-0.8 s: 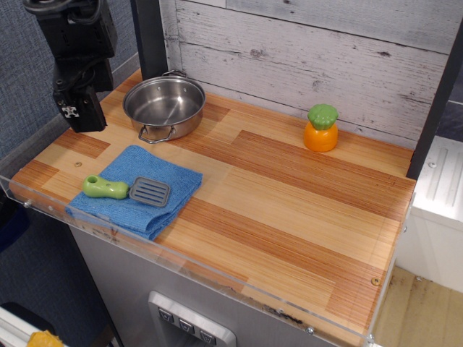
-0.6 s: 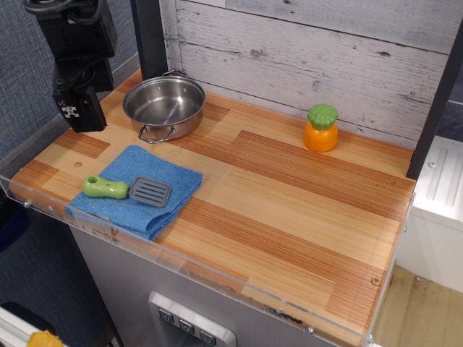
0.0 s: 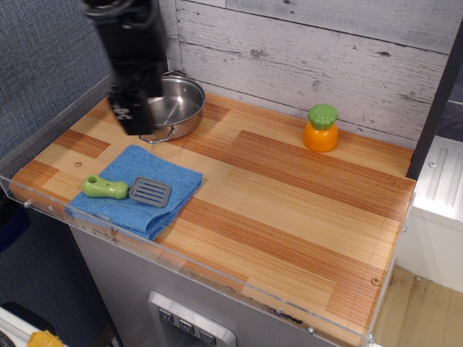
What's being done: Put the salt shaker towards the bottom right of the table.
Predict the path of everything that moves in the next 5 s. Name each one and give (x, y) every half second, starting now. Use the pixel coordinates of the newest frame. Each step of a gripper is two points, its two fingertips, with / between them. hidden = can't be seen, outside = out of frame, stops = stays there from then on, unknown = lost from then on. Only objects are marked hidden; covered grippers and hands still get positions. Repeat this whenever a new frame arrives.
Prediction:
orange salt shaker with green top: (321, 129) (321, 129) (321, 129) (321, 129) (321, 129) (321, 127) (324, 127) (328, 131) (333, 117) (313, 115) (273, 160)
black robot gripper: (153, 98)/(140, 134) (204, 103)/(206, 137) (234, 109)/(253, 139) (264, 116)/(301, 141) (282, 122)/(329, 142) (282, 123)/(327, 139) (297, 127)/(338, 140) (308, 132)/(344, 145) (313, 118)/(349, 131) (292, 116)/(328, 131) (253, 157)/(287, 180)

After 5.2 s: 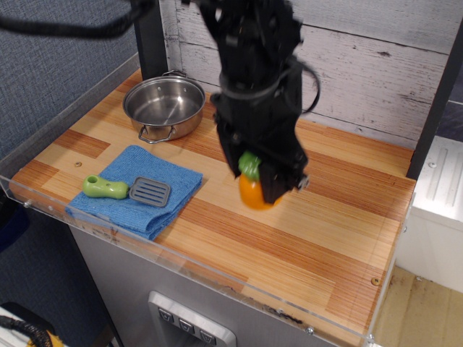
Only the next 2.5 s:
orange salt shaker with green top: (258, 181) (256, 209) (257, 238) (257, 254) (260, 258) (263, 261)
black robot gripper: (237, 177)/(270, 203) (235, 205)/(266, 231) (237, 233)/(268, 260) (235, 246)/(269, 274) (234, 231)/(274, 262) (234, 216)/(279, 250)

